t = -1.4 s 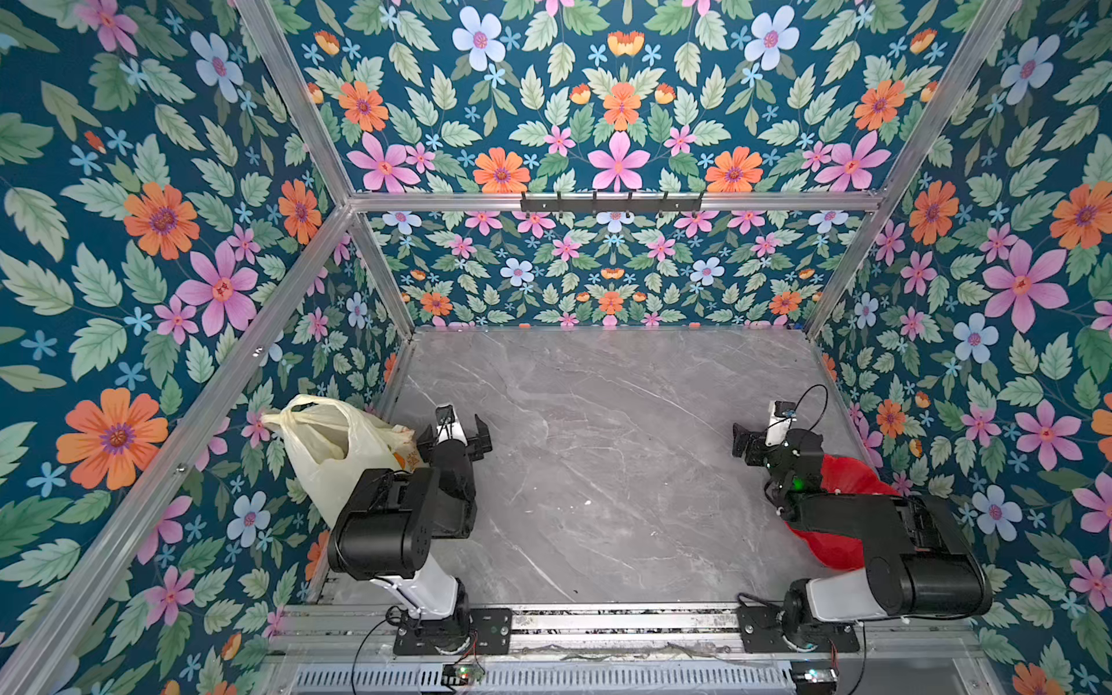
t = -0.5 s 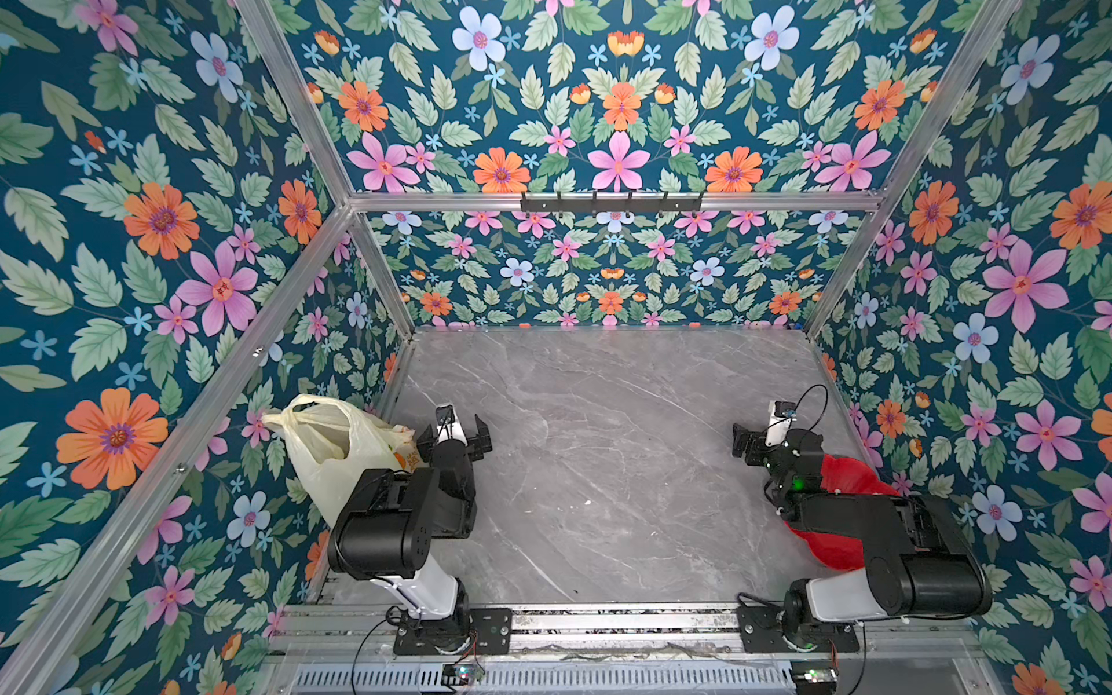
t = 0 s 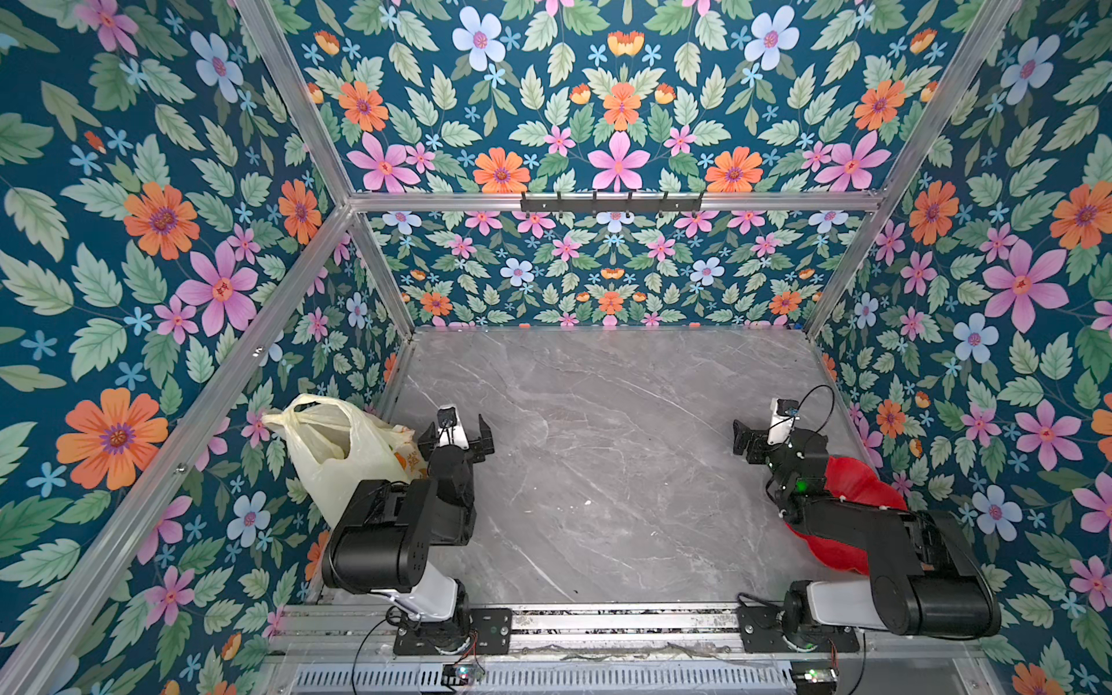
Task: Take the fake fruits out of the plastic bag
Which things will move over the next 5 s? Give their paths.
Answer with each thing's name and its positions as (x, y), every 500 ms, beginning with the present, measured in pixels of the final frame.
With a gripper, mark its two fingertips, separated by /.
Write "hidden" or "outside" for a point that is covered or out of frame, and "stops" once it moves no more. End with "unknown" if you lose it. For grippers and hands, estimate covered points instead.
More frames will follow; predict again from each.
pale yellow plastic bag: (356, 480) (356, 480) (356, 480) (356, 480) (356, 480) (358, 476) (377, 447) (509, 403) (582, 395) (610, 393) (610, 393)
robot's left gripper: (433, 424)/(477, 417) (436, 372)/(482, 363) (425, 334)/(472, 316) (338, 394)/(385, 350) (322, 428)/(361, 379) (294, 437)/(320, 394) (383, 366)/(383, 366) (541, 328)/(541, 328) (630, 352)/(630, 352) (604, 352)/(634, 362) (586, 359)/(621, 371)
robot's right gripper: (736, 423)/(776, 424) (748, 398)/(790, 398) (788, 402)/(826, 427) (775, 403)/(811, 428) (766, 406)/(799, 431) (763, 408)/(796, 432) (771, 417)/(804, 443) (770, 414)/(800, 443) (743, 405)/(773, 430) (700, 401)/(736, 413) (617, 395)/(657, 381)

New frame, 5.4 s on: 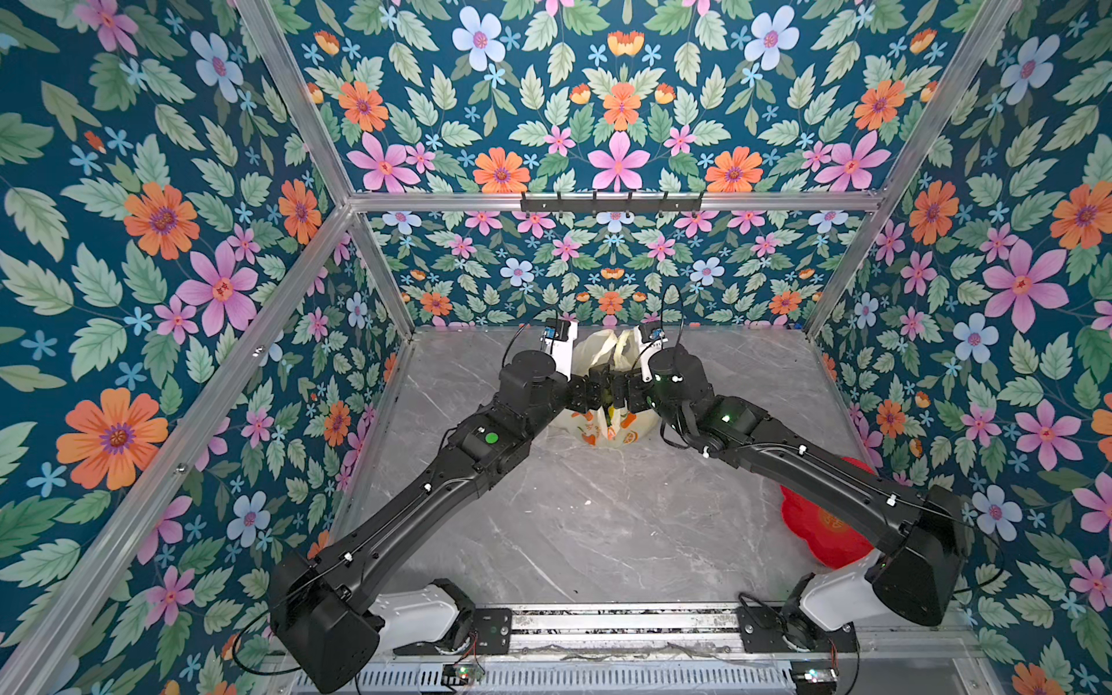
robot's left gripper: (570, 357)/(608, 366) (576, 344)/(615, 347) (566, 345)/(591, 342) (570, 330)/(573, 329) (564, 315)/(564, 315) (532, 409)/(532, 409) (517, 423)/(534, 412) (496, 423)/(527, 416) (593, 421)/(624, 429) (599, 418)/(629, 417) (588, 424)/(619, 414)
robot's right gripper: (610, 372)/(652, 362) (645, 348)/(689, 351) (658, 351)/(685, 358) (689, 351)/(690, 351) (714, 339)/(715, 340) (703, 438)/(705, 439) (699, 425)/(700, 425) (702, 417)/(703, 418) (701, 418)/(702, 419) (704, 423)/(705, 424) (704, 428)/(705, 428)

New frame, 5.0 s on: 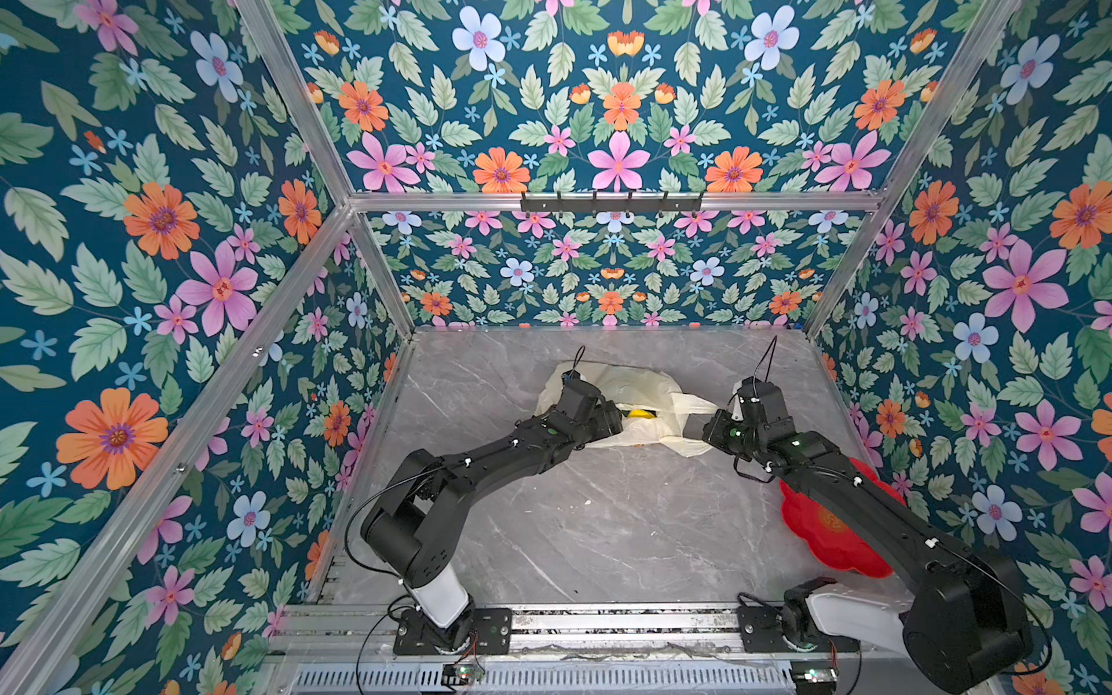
green grape bunch: hidden hidden hidden hidden (602, 405) (608, 420) stops
robot's left gripper: (588, 424)/(619, 414) (558, 414)/(589, 403) (551, 386)/(587, 377) (568, 387)/(591, 382) (570, 404)/(570, 404) (592, 418)/(592, 418) (593, 420)/(593, 420) (593, 422)/(593, 422) (592, 423)/(592, 423) (590, 424)/(590, 424) (583, 435)/(583, 435)
robot's right gripper: (704, 428)/(705, 428) (710, 428)/(711, 429) (704, 433)/(705, 433) (703, 428)/(704, 429) (725, 414)/(726, 414) (717, 393)/(739, 408) (704, 402)/(736, 412) (659, 394)/(688, 402) (662, 413)/(695, 422) (662, 410)/(696, 418) (683, 398)/(704, 403)

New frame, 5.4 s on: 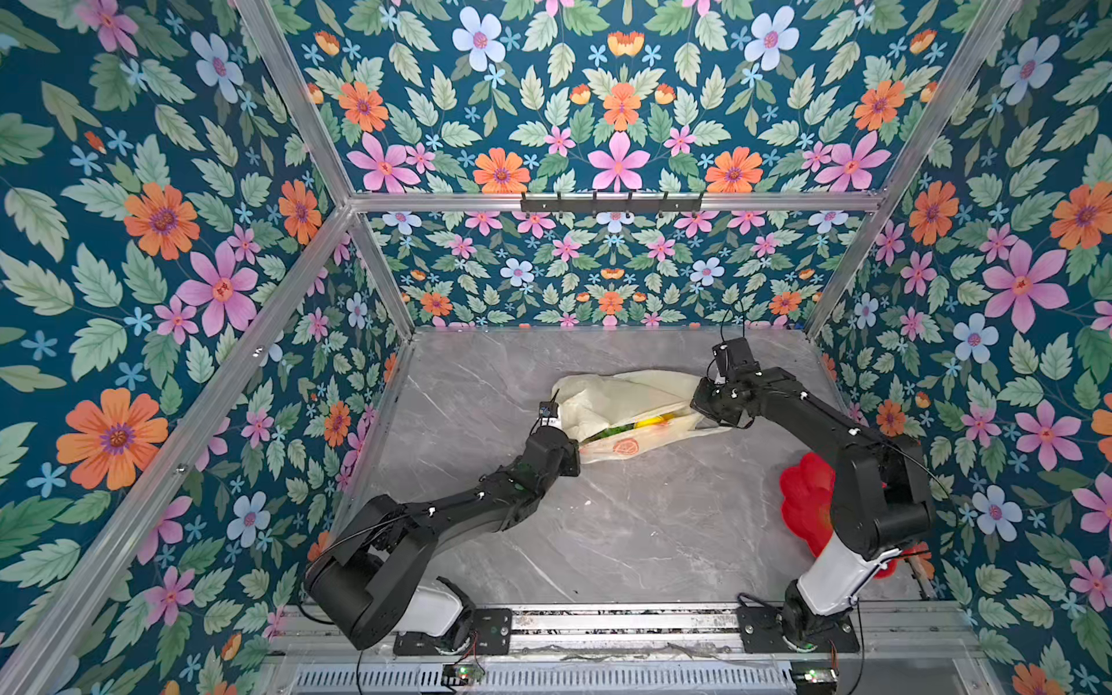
red apple: hidden hidden hidden (606, 403) (602, 410) (595, 422) (591, 428) (589, 424) (590, 423) (591, 431) (590, 439)
bright green fruit: hidden hidden hidden (655, 401) (650, 403) (641, 405) (634, 407) stops
dark green round fruit: hidden hidden hidden (629, 394) (625, 400) (619, 408) (612, 413) stops
robot's left gripper: (569, 440)/(570, 440) (566, 423)/(593, 428) (558, 388)/(591, 394) (576, 371)/(608, 376) (564, 397)/(565, 397) (593, 436)/(593, 436) (584, 429)/(584, 429) (563, 418)/(563, 418) (554, 424)/(568, 414) (545, 451)/(575, 446) (542, 445)/(579, 445)
robot's right gripper: (698, 407)/(699, 408) (688, 399)/(689, 399) (685, 402)/(685, 402) (678, 407)/(679, 407) (691, 399)/(691, 400) (676, 378)/(677, 378) (662, 395)/(686, 403) (691, 426)/(692, 427) (687, 418)/(688, 419) (678, 405)/(679, 405) (667, 393)/(668, 394)

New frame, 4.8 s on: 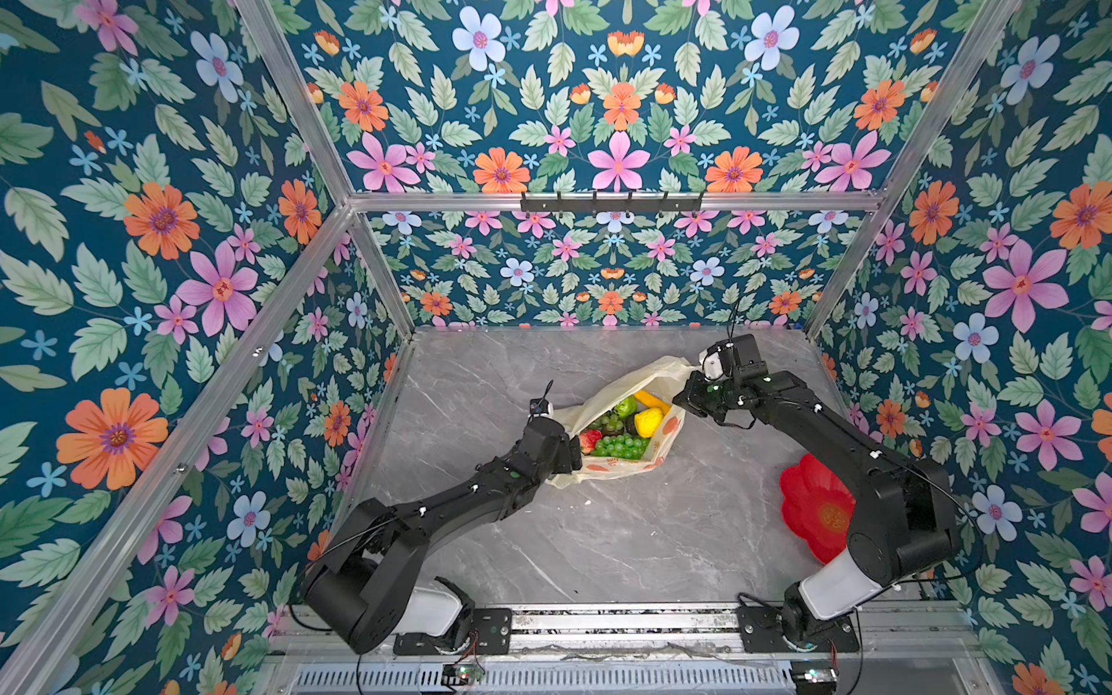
robot's left gripper: (544, 445)/(579, 443) (544, 447)/(583, 453) (549, 424)/(589, 432) (542, 387)/(560, 387) (543, 393)/(561, 389) (539, 409)/(573, 402) (539, 434)/(539, 434) (560, 405)/(560, 405) stops
robot's right gripper: (673, 400)/(674, 400) (669, 393)/(669, 394) (668, 403)/(669, 403) (670, 411)/(670, 411) (665, 421)/(666, 421) (656, 417)/(657, 417) (679, 410)/(679, 411) (662, 419)/(676, 427) (649, 417)/(682, 404) (634, 403)/(662, 382) (642, 407)/(660, 394)

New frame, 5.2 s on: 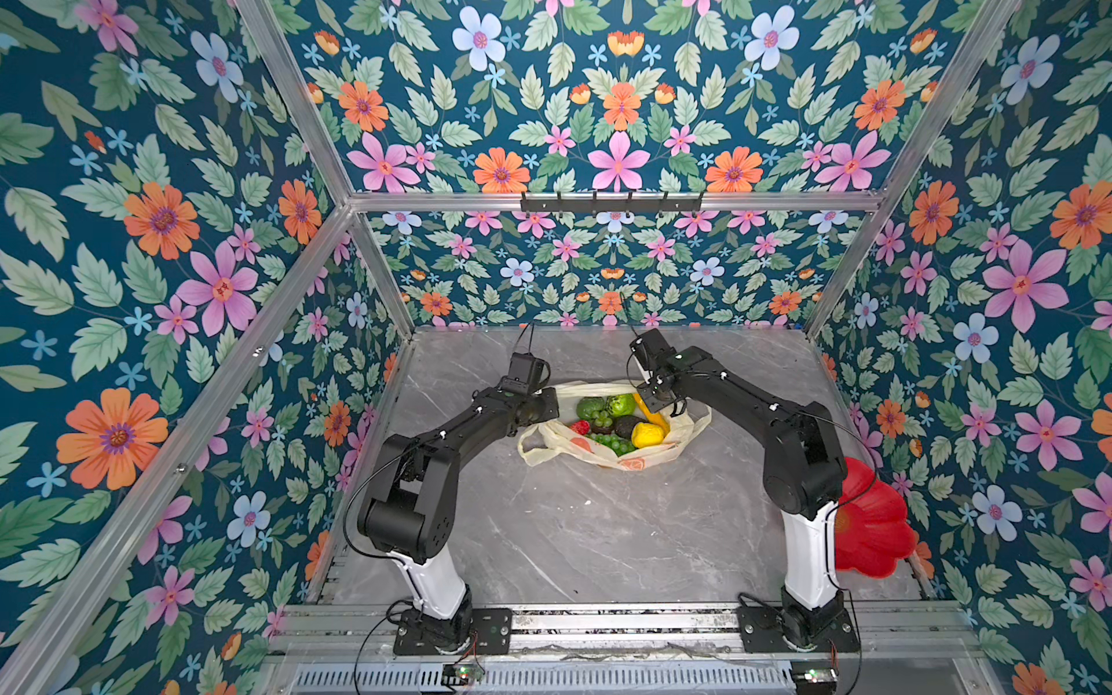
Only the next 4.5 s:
pale yellow plastic bag: (610, 426) (605, 426) (605, 428) (604, 428) (603, 424) (602, 423) (599, 424) (588, 425) stops
green grape bunch: (608, 445) (602, 443) (597, 445) (594, 444) (595, 443) (599, 443) (599, 442) (590, 442) (576, 444) (575, 447)
yellow lemon: (646, 436) (641, 437) (638, 436) (635, 431) (631, 425) (635, 428) (639, 435) (631, 443) (616, 445) (617, 447)
red apple: (580, 427) (575, 429) (572, 433) (568, 433) (564, 431) (568, 430) (566, 432) (556, 433) (544, 435) (544, 436)
dark avocado: (627, 426) (624, 429) (622, 429) (618, 424) (612, 417) (616, 417) (617, 417) (608, 416) (594, 416) (592, 417)
long orange-yellow fruit: (650, 412) (643, 410) (641, 408) (637, 406) (628, 400) (632, 402) (635, 406) (626, 407) (612, 406) (612, 408)
dark green round fruit: (591, 408) (587, 410) (586, 415) (585, 417) (583, 416) (586, 419) (585, 419) (576, 419) (565, 422) (565, 424)
robot's left gripper: (547, 407)/(547, 407) (536, 414)/(538, 413) (531, 424)/(556, 420) (537, 452)/(537, 452) (551, 434)/(551, 434) (560, 433)/(560, 433) (539, 442)/(540, 442) (547, 431)/(547, 431) (532, 446)/(532, 445) (537, 440)/(537, 440)
robot's right gripper: (660, 395)/(662, 394) (656, 392)/(657, 392) (648, 389)/(649, 389) (650, 371)/(651, 372) (629, 355)/(647, 362) (648, 410)/(669, 412) (676, 439)/(677, 439) (646, 425)/(647, 425) (632, 432)/(633, 432) (640, 428)/(665, 432)

